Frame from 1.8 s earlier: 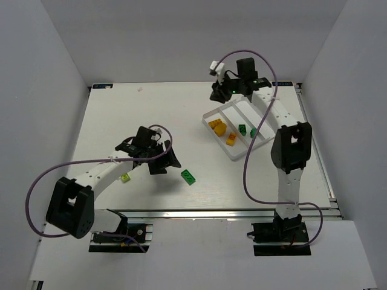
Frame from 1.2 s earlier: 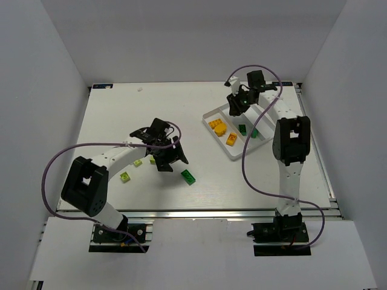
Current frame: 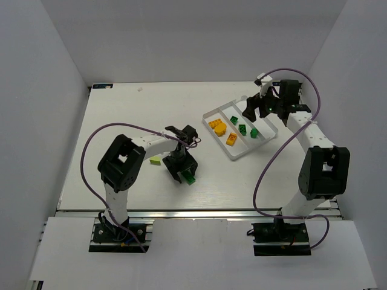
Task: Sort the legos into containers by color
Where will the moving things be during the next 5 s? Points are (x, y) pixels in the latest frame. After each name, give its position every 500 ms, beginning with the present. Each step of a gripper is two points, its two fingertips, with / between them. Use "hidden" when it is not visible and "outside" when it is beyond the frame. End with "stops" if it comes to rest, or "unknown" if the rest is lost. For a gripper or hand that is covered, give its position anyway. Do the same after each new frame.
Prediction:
long dark green brick: (188, 177) (193, 165) (225, 129) (241, 124) (240, 124) hidden (240, 124) stops
lime sloped brick: (155, 160) (155, 160) hidden hidden (155, 160) (155, 160) (155, 160) (155, 160) (164, 151) (232, 108) (248, 105)
robot's left gripper: (181, 182)/(193, 175) (190, 165)/(197, 162) (235, 111)/(241, 109) (236, 121)/(244, 117) (208, 100)/(208, 100) (125, 133)/(139, 122) (102, 159)/(117, 145) (109, 177)/(123, 163) (125, 183)/(130, 179) (118, 184)/(133, 174) (114, 184)/(129, 174)
robot's right gripper: (243, 113)/(256, 104) (252, 114)/(268, 104) (267, 119)/(267, 119) (260, 125)/(267, 121) (239, 139)/(242, 132) (181, 150)/(184, 136) (159, 164)/(163, 150) (156, 162)/(159, 153) (165, 153)/(166, 150) (241, 100)/(244, 99) (251, 110)/(254, 109)

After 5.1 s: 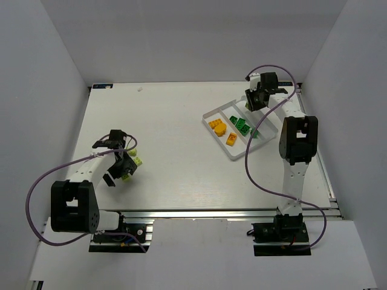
lime square brick: (125, 177) (126, 177) (141, 152) hidden hidden (254, 106) (257, 115) (260, 123) hidden (261, 124) (261, 124)
robot's left gripper: (114, 185)/(130, 175) (122, 183)/(131, 177) (134, 162)/(140, 158) (211, 108)/(216, 106) (249, 109)/(253, 106) (254, 110)/(258, 108) (251, 115)/(258, 112) (251, 111)/(253, 111) (146, 84)/(158, 75) (97, 141)/(114, 125) (84, 150)/(101, 131)
robot's right gripper: (250, 108)/(254, 106) (249, 108)/(261, 103) (248, 110)/(263, 104) (263, 106)/(263, 106) (270, 107)/(270, 107) (273, 109)/(273, 109) (273, 110)/(273, 110) (265, 112)/(270, 111) (221, 134)/(222, 127) (161, 159)/(164, 146) (136, 172)/(146, 159)

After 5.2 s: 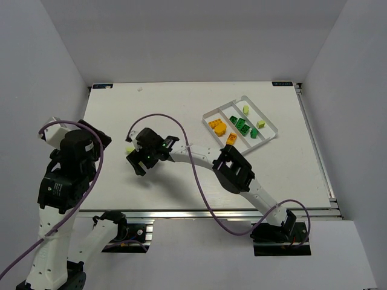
small lime studded brick: hidden hidden hidden (203, 105) hidden (252, 118) stops
lime rectangular brick: (131, 152) (131, 152) (131, 152) (131, 152) (131, 152) (131, 152) (131, 152) (131, 150) hidden (249, 112) (252, 112)
robot's left gripper: (85, 150)/(101, 132) (85, 157)/(102, 138) (88, 159)/(105, 141) (108, 155)/(124, 140) (122, 160)/(136, 146) (121, 157)/(133, 142) (125, 162)/(136, 147) (131, 153)/(135, 147) (162, 129)/(167, 124) (245, 115)/(247, 112) (254, 115)/(255, 112)
robot's right gripper: (137, 172)/(148, 161) (134, 164)/(146, 153) (136, 163)/(141, 159) (172, 138)/(177, 133) (238, 110)/(244, 107) (253, 113)/(259, 111) (249, 115)/(263, 110) (248, 110)/(262, 105) (247, 111)/(261, 106) (265, 98)/(280, 96) (269, 106)/(284, 105)

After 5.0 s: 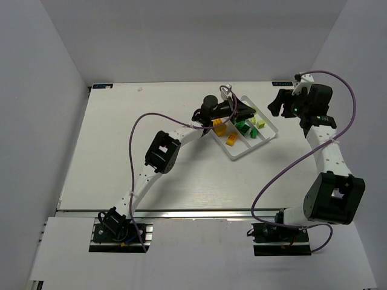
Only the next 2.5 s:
lime rectangular brick: (252, 112) (264, 125) (265, 128) (269, 130) stops
robot's left gripper: (254, 115)/(255, 112) (265, 126)/(267, 122) (264, 132)/(267, 126) (265, 130)/(268, 124) (227, 110)/(234, 101) (169, 118)/(186, 115)
robot's right gripper: (269, 106)/(284, 105) (272, 105)/(287, 105) (272, 105)/(287, 105) (271, 106)/(286, 106) (265, 99)/(279, 95) (276, 110)/(295, 108)

